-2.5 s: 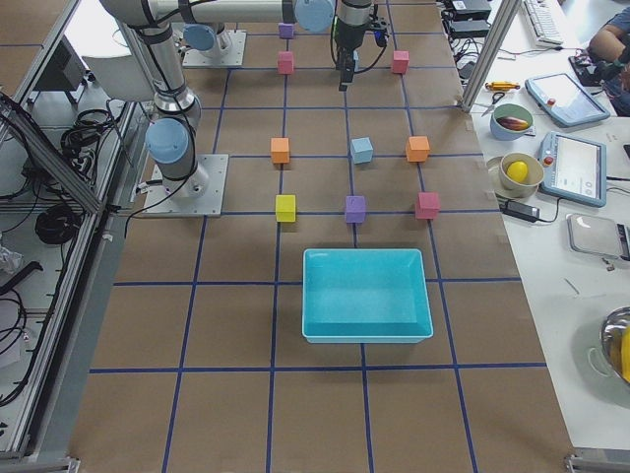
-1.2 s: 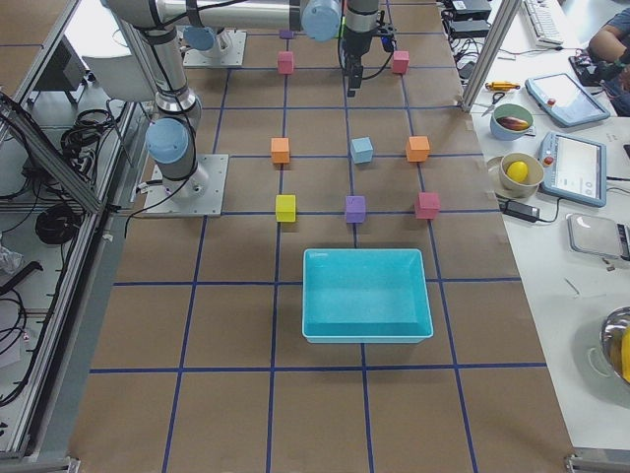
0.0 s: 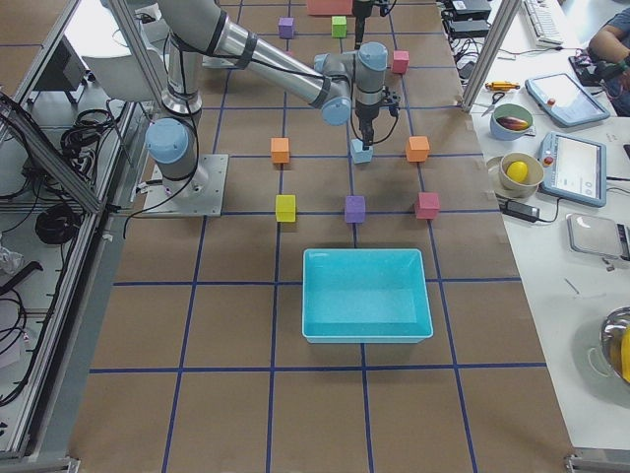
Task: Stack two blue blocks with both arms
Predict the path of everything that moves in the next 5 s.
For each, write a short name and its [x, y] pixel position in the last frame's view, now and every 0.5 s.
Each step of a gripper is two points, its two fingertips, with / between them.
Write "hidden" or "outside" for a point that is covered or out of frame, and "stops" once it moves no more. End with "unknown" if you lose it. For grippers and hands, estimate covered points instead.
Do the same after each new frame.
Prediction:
light blue block: [361, 150] [361, 150] [362, 149] [362, 148] [351, 132] [325, 98] [313, 98] [302, 99] stops
light blue block: hidden [351, 61] [352, 61] [352, 60] [355, 57] [362, 51] [362, 43] [361, 36] [354, 30] hidden hidden
right gripper: [366, 151]/[366, 141] [362, 154]/[362, 145] [362, 154]/[362, 144] [363, 154]/[363, 143] [352, 139]/[352, 128] [324, 104]/[326, 94] [312, 104]/[314, 94] [301, 105]/[303, 95] [301, 108]/[302, 98] [313, 105]/[314, 96] [330, 100]/[331, 93]
left gripper: [357, 50]/[358, 43] [356, 62]/[356, 55] [355, 63]/[355, 56] [355, 64]/[355, 56] [358, 62]/[358, 53] [364, 56]/[363, 47] [364, 48]/[363, 39] [363, 41]/[362, 32] [356, 35]/[355, 27] [346, 42]/[345, 34] [334, 54]/[334, 46]

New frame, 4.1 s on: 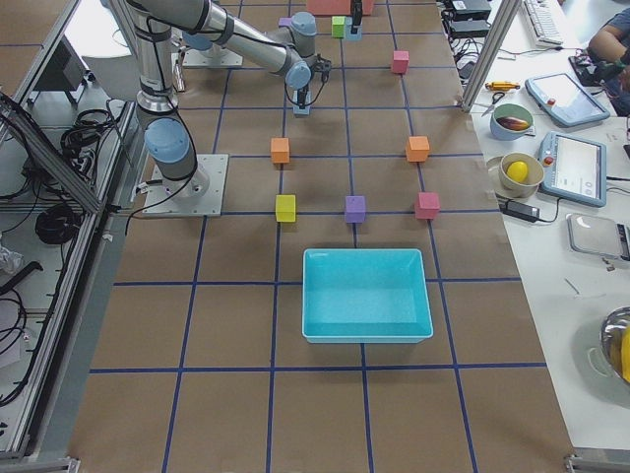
light blue block: [352, 29] hidden hidden hidden [306, 86] stops
right gripper: [301, 108]/[302, 99] [318, 104]/[319, 95] [334, 99]/[335, 92] [339, 97]/[340, 90] [344, 95]/[345, 89] [344, 94]/[345, 87] [342, 92]/[343, 85] stops
left gripper: [354, 33]/[353, 26] [343, 45]/[342, 37] [331, 57]/[331, 49] [321, 71]/[321, 63] [310, 86]/[310, 76] [306, 92]/[306, 82] [306, 93]/[306, 83] [305, 93]/[305, 84] [319, 66]/[319, 59] outside outside

